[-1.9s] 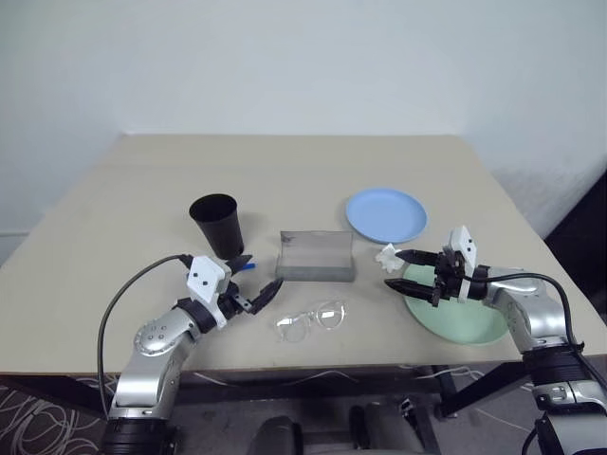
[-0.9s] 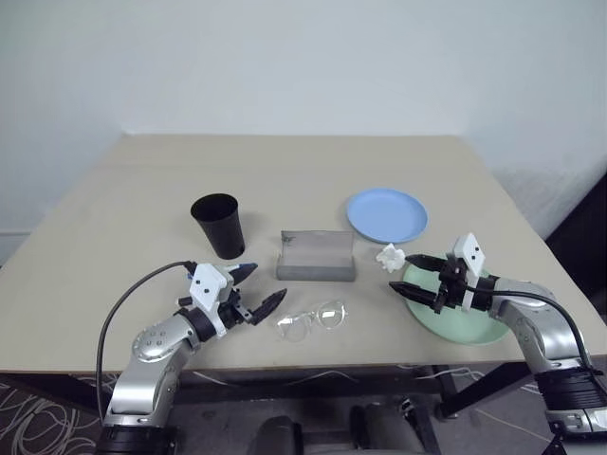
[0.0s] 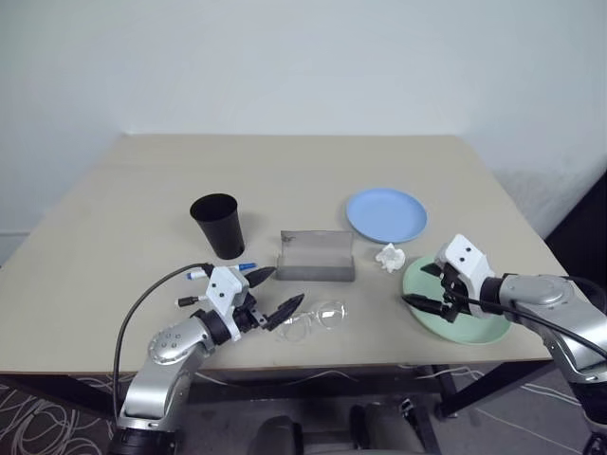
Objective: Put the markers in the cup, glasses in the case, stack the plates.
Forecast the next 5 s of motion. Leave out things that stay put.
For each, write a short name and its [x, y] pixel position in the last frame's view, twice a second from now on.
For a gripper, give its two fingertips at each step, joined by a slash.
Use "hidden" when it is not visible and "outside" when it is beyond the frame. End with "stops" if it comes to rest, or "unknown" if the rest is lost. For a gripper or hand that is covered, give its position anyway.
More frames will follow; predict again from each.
green plate: [457, 300] [457, 300] [457, 300] [459, 278] [469, 231] [435, 195] [393, 200] [386, 206] stops
crumpled white tissue: [391, 258] [391, 258] [391, 258] [387, 253] [385, 250] [388, 249] [390, 250] [390, 250] [390, 249] [389, 235] [389, 201]
left gripper: [276, 268]/[304, 294] [286, 267]/[314, 294] [289, 266]/[317, 295] [290, 265]/[318, 293] [291, 263]/[318, 292] [290, 258]/[317, 286] [287, 258]/[314, 286] stops
right gripper: [420, 268]/[401, 297] [433, 303]/[421, 338] [438, 318]/[431, 339] [444, 302]/[441, 311] [447, 255]/[444, 262] [419, 221]/[416, 228] [387, 222]/[388, 228] [395, 217]/[384, 241] [393, 232]/[379, 253] [390, 221]/[384, 231] [389, 194]/[385, 201]

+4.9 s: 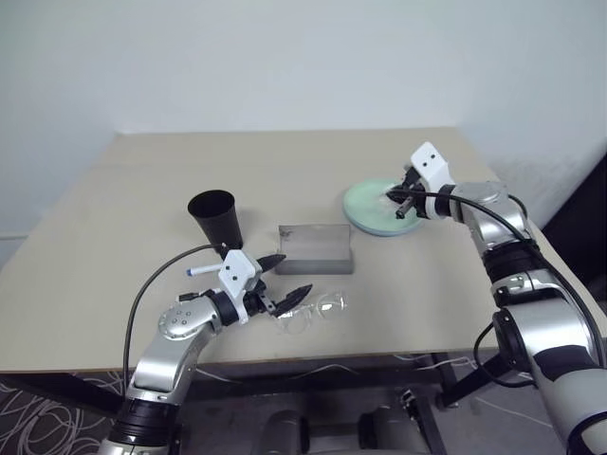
crumpled white tissue: [391, 198] [385, 210] [379, 218] stops
clear eyeglasses: [311, 312] [308, 313] [305, 314] [303, 314] [303, 314] [303, 314] [305, 310] [307, 284] [306, 254] [305, 251] [305, 256]
left gripper: [286, 256]/[313, 284] [285, 251]/[308, 283] [289, 260]/[303, 296] [296, 284]/[299, 322] [300, 295]/[301, 320] [302, 299]/[303, 314] [304, 301]/[306, 308] [305, 279]/[306, 284] [307, 250]/[307, 254] [307, 248]/[307, 253] [304, 256]/[305, 261]
right gripper: [389, 191]/[386, 195] [389, 202]/[381, 216] [382, 229]/[373, 252] [367, 260]/[362, 284] [366, 263]/[359, 287] [366, 267]/[359, 292] [364, 274]/[359, 299] stops

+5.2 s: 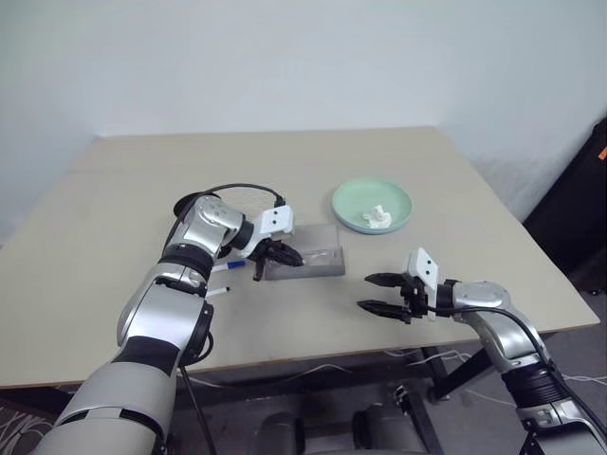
gray glasses case: [303, 253] [303, 253] [303, 253] [303, 253] [303, 253] [304, 255] [305, 263] stops
left gripper: [302, 260]/[303, 264] [309, 239]/[311, 256] [303, 220]/[307, 229] [294, 219]/[297, 226] [286, 218]/[287, 222] [281, 226]/[283, 231] [288, 241]/[288, 248] [278, 261]/[278, 269] [229, 278]/[229, 290] [214, 275]/[211, 300] [212, 281]/[209, 303]
right gripper: [364, 279]/[357, 303] [362, 279]/[355, 303] [360, 278]/[353, 302] [360, 277]/[352, 301] [360, 276]/[352, 300] [359, 275]/[351, 300] [357, 275]/[349, 300] [356, 276]/[348, 300] [356, 276]/[348, 300] [351, 273]/[343, 297] [350, 277]/[343, 301]

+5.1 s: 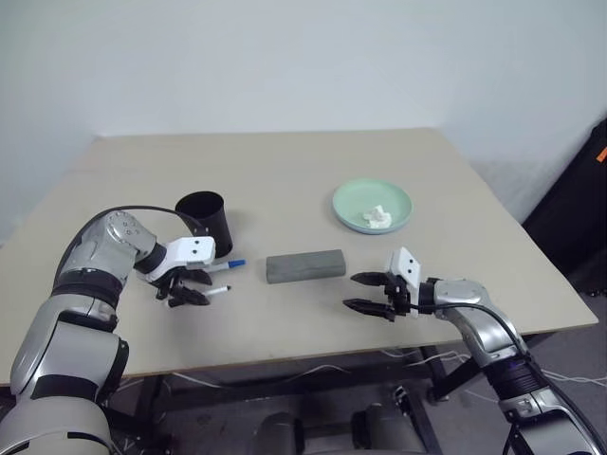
black-capped marker: [200, 295] [210, 278] [259, 200] [237, 199] [217, 216] [206, 226] hidden [206, 226] stops
left gripper: [212, 282]/[210, 303] [221, 271]/[221, 277] [263, 188]/[267, 194] [234, 172]/[246, 179] [208, 169]/[229, 179] [201, 174]/[225, 187] [235, 204]/[248, 226] [196, 250]/[206, 272] [203, 257]/[212, 277] [207, 268]/[215, 283] [216, 271]/[218, 277]
right gripper: [350, 278]/[343, 302] [350, 275]/[343, 299] [346, 265]/[339, 290] [344, 260]/[336, 285] [343, 259]/[335, 284] [342, 258]/[334, 283] [340, 258]/[333, 283] stops

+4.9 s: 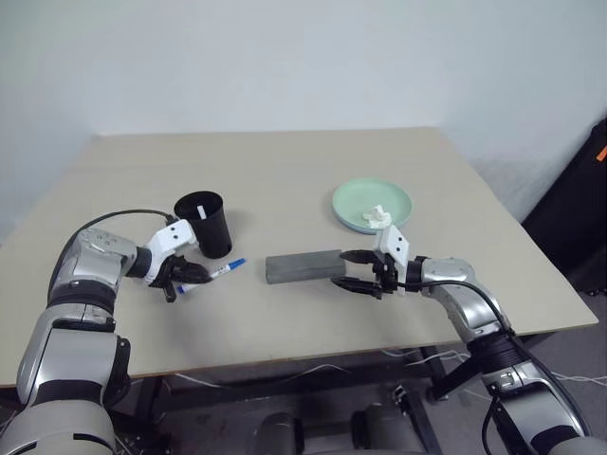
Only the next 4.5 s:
blue-capped marker: [211, 275] [243, 254] [230, 165] [205, 155] [204, 168] [204, 172] hidden hidden [204, 229] [204, 229]
left gripper: [210, 273]/[211, 280] [239, 253]/[243, 260] [227, 167]/[233, 172] [202, 159]/[210, 163] [201, 171]/[209, 173] [201, 173]/[209, 176] [193, 171]/[212, 178] [182, 167]/[216, 179] [185, 134]/[217, 144] [217, 224]/[248, 237]
right gripper: [339, 255]/[331, 280] [339, 255]/[331, 280] [338, 256]/[330, 281] [338, 257]/[330, 282] [340, 239]/[333, 263] [341, 236]/[333, 259] [341, 236]/[332, 259] [340, 236]/[331, 259] [340, 236]/[331, 259] [367, 241]/[357, 263]

